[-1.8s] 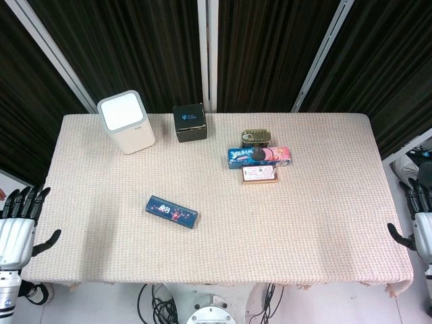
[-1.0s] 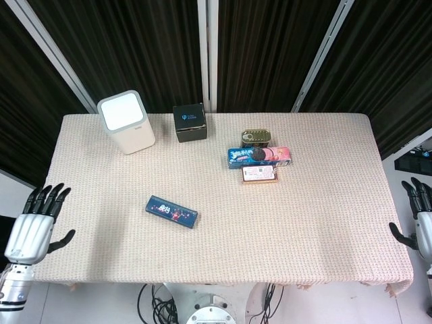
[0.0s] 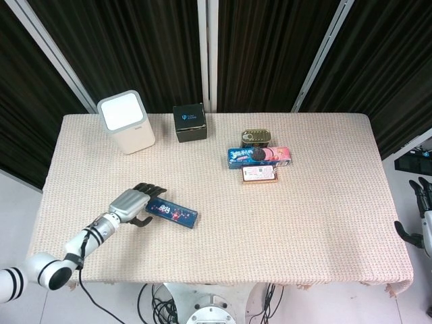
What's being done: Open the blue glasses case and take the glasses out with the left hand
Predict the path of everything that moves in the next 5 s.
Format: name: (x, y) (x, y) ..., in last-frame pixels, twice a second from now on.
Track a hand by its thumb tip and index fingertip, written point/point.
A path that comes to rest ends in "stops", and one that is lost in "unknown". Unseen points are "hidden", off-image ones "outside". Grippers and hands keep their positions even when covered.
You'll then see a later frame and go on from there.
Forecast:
left robot hand: (151, 218)/(166, 190) (145, 224)/(160, 196) (141, 226)/(155, 198) (156, 229)/(168, 186) (168, 226)/(178, 186) (175, 223)/(183, 186) (175, 222)/(183, 186) (176, 222)/(184, 188) (174, 222)/(183, 188) (170, 222)/(180, 187) (167, 217)/(173, 184)

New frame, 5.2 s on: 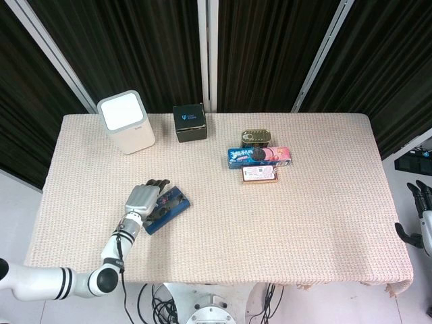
blue glasses case: (165, 211) (161, 207) (160, 205) (159, 205) (159, 204) (155, 204) (147, 203) (140, 204) (136, 209) (135, 219) (138, 224)
thin-framed glasses: (166, 209) (166, 209) (166, 209) (166, 209) (165, 209) (162, 208) (155, 203) (147, 199) (140, 201) (134, 209) (135, 213)
left robot hand: (161, 215)/(169, 182) (156, 193)/(163, 164) (165, 209)/(175, 176) (174, 235)/(194, 204) (180, 233)/(201, 205) (175, 216)/(191, 194) (163, 205)/(178, 183) (147, 192)/(158, 170) (135, 191)/(145, 169) (122, 201)/(131, 178) (122, 205)/(131, 182)

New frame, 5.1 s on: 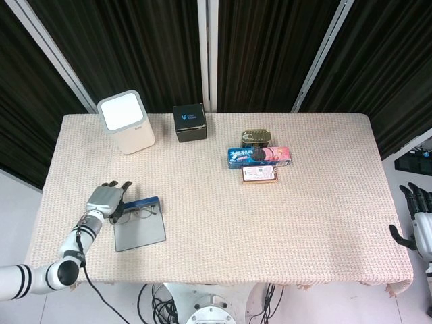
blue glasses case: (138, 224) (138, 224) (138, 224) (138, 224) (138, 224) (138, 222) (139, 215) (139, 210) stops
thin-framed glasses: (136, 213) (136, 213) (136, 213) (135, 213) (134, 213) (134, 211) (136, 206) (138, 215) (138, 226) stops
left robot hand: (123, 205)/(131, 183) (130, 215)/(136, 190) (131, 214)/(134, 195) (133, 210)/(134, 196) (133, 209)/(134, 200) (133, 206)/(134, 198) (134, 201)/(136, 192) (134, 197)/(136, 188) (134, 198)/(137, 176) (134, 201)/(138, 172) (134, 217)/(139, 195)

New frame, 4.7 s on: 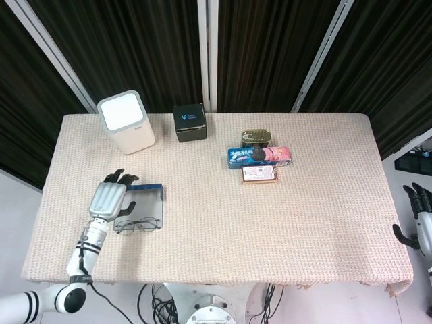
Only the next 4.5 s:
thin-framed glasses: (138, 226) (138, 226) (138, 226) (138, 226) (138, 227) (140, 229) (148, 236) (152, 241) stops
left robot hand: (134, 202)/(138, 178) (134, 229)/(139, 209) (136, 228)/(140, 214) (137, 228)/(139, 217) (138, 229)/(137, 224) (140, 232)/(139, 228) (148, 241)/(146, 237) (151, 248)/(156, 228) (146, 243)/(155, 211) (137, 232)/(142, 198)

